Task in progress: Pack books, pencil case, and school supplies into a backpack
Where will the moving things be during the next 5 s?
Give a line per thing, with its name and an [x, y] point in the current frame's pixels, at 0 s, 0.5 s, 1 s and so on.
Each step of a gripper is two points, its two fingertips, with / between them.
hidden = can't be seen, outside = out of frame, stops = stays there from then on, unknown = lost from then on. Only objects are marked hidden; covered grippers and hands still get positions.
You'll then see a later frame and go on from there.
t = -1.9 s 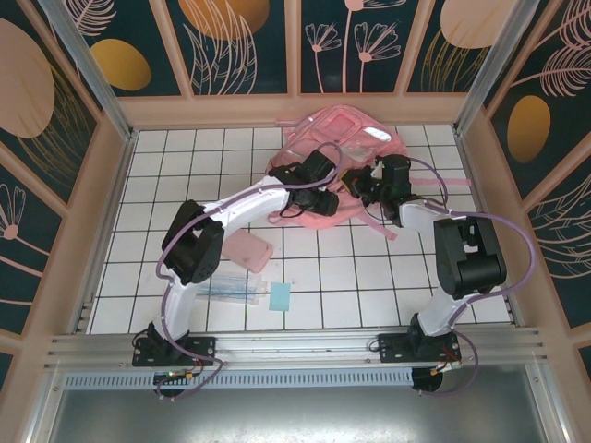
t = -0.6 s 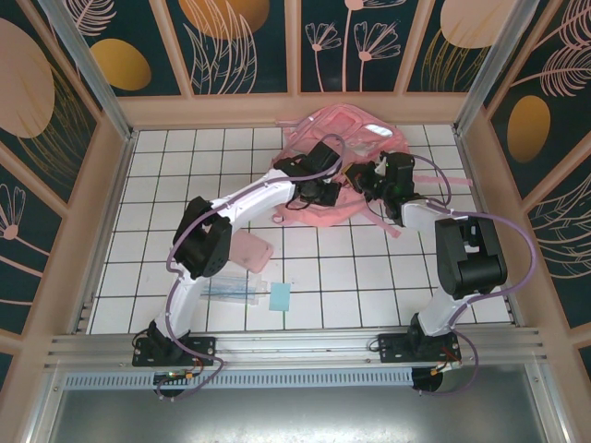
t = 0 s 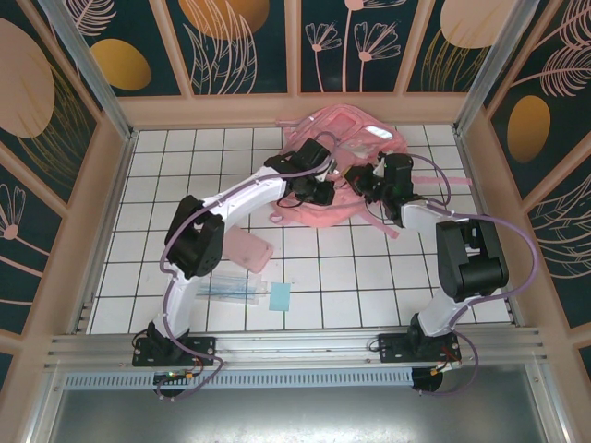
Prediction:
left gripper: [331, 188]/[328, 197] [340, 188]/[338, 196] [338, 188]/[336, 195] [334, 188]/[332, 195] [328, 191]/[325, 197] [323, 192]/[321, 198] [328, 190]/[326, 196] [333, 190]/[332, 196] [339, 192]/[336, 199] [327, 194]/[324, 201] [310, 196]/[307, 203]

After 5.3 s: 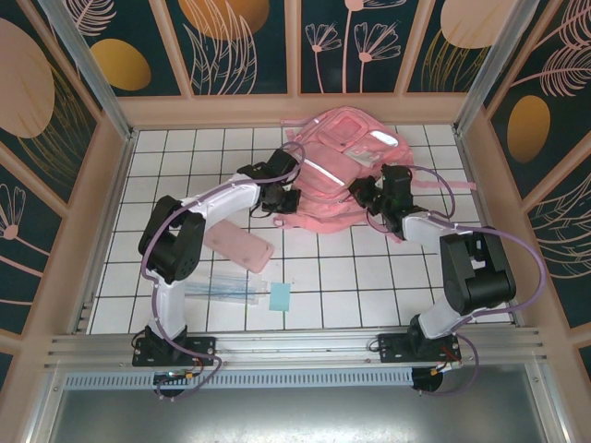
left gripper: [300, 197]/[297, 204] [313, 189]/[313, 196] [314, 179]/[315, 186] [311, 169]/[314, 176] [306, 160]/[310, 167] [308, 152]/[312, 160] [315, 158]/[317, 167] [321, 172]/[321, 181] [326, 183]/[325, 191] stops
right gripper: [348, 187]/[353, 195] [354, 185]/[359, 192] [355, 184]/[359, 192] [355, 184]/[359, 192] [342, 181]/[346, 189] [335, 173]/[338, 181] [330, 171]/[333, 179] [327, 173]/[330, 182] [329, 175]/[332, 184] [332, 175]/[336, 184] [334, 176]/[338, 185]

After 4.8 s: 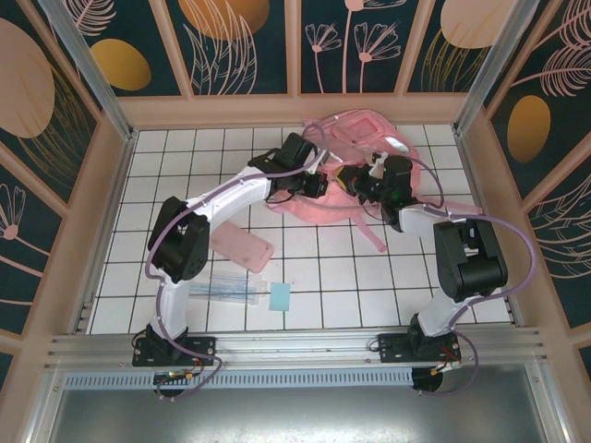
left gripper: [328, 183]/[325, 190] [326, 183]/[324, 191] [327, 183]/[325, 190] [331, 180]/[330, 188] [333, 179]/[333, 187] [335, 178]/[335, 185] [335, 177]/[335, 184] [339, 175]/[339, 183] [340, 179]/[340, 187] [340, 183]/[340, 191] [341, 185]/[340, 192]

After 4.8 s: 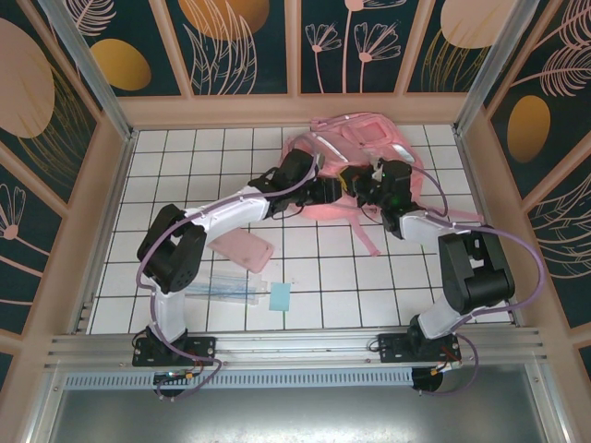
pink backpack: [353, 166] [356, 166] [360, 165] [363, 167] [362, 172] [361, 173] [367, 172] [365, 172] [340, 175] [347, 171] [347, 170]
left gripper: [341, 186]/[341, 193] [341, 184]/[340, 192] [341, 183]/[339, 191] [338, 186]/[334, 193] [330, 191]/[328, 198] [323, 189]/[321, 196] [310, 181]/[309, 188] [300, 174]/[301, 181] [306, 172]/[309, 179] [313, 183]/[316, 191] [317, 188]/[319, 196]
right gripper: [340, 175]/[344, 186] [340, 175]/[345, 185] [341, 175]/[345, 185] [338, 177]/[343, 187] [335, 184]/[340, 192] [339, 185]/[343, 192] [346, 180]/[350, 187] [348, 177]/[350, 183] [333, 180]/[333, 188] stops

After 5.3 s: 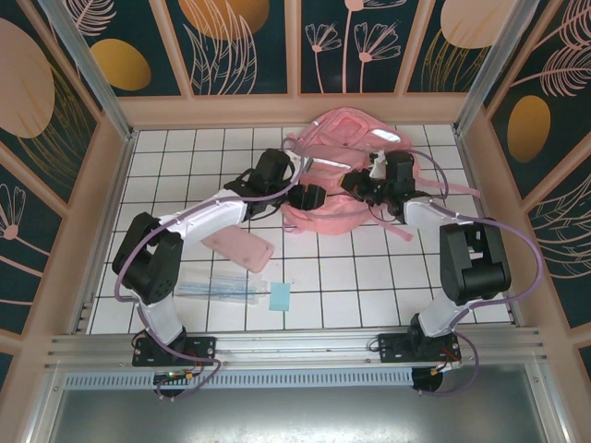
pink backpack: [348, 171] [349, 171] [349, 171] [349, 171] [348, 171] [329, 173] [305, 175] [305, 173] stops
left gripper: [324, 195]/[321, 203] [320, 202]/[316, 209] [328, 200]/[323, 208] [315, 197]/[311, 205] [303, 194]/[298, 202] [314, 197]/[310, 204] [331, 202]/[329, 209] [341, 194]/[339, 201] [295, 200]/[294, 208] [301, 192]/[300, 200] [328, 194]/[326, 202]
right gripper: [339, 180]/[342, 187] [340, 180]/[343, 186] [340, 181]/[343, 187] [339, 181]/[342, 187] [338, 181]/[341, 187] [345, 173]/[353, 183] [355, 162]/[368, 178] [344, 175]/[354, 194] [345, 185]/[352, 193] [350, 183]/[356, 191] [348, 178]/[353, 186]

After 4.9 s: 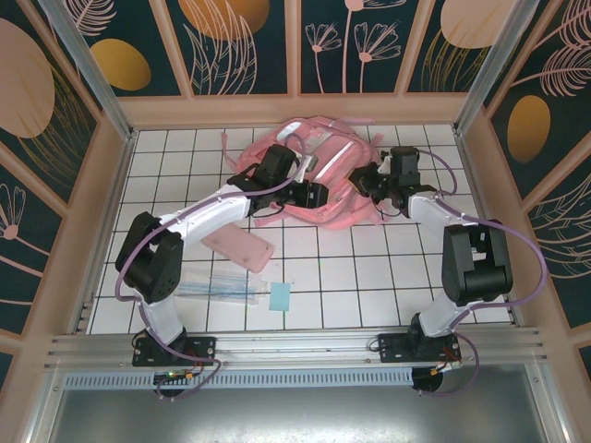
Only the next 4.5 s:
left gripper: [327, 193]/[325, 201] [332, 197]/[331, 204] [332, 204]/[332, 211] [334, 199]/[335, 207] [337, 195]/[332, 209] [338, 194]/[328, 211] [346, 190]/[345, 200] [345, 191]/[346, 199] [332, 198]/[333, 205] [328, 199]/[330, 206]
right gripper: [348, 178]/[354, 186] [345, 176]/[351, 185] [345, 176]/[351, 185] [349, 176]/[354, 184] [353, 177]/[358, 185] [352, 178]/[357, 186] [346, 181]/[352, 192] [343, 184]/[349, 196] [336, 192]/[341, 201] [331, 195]/[337, 203]

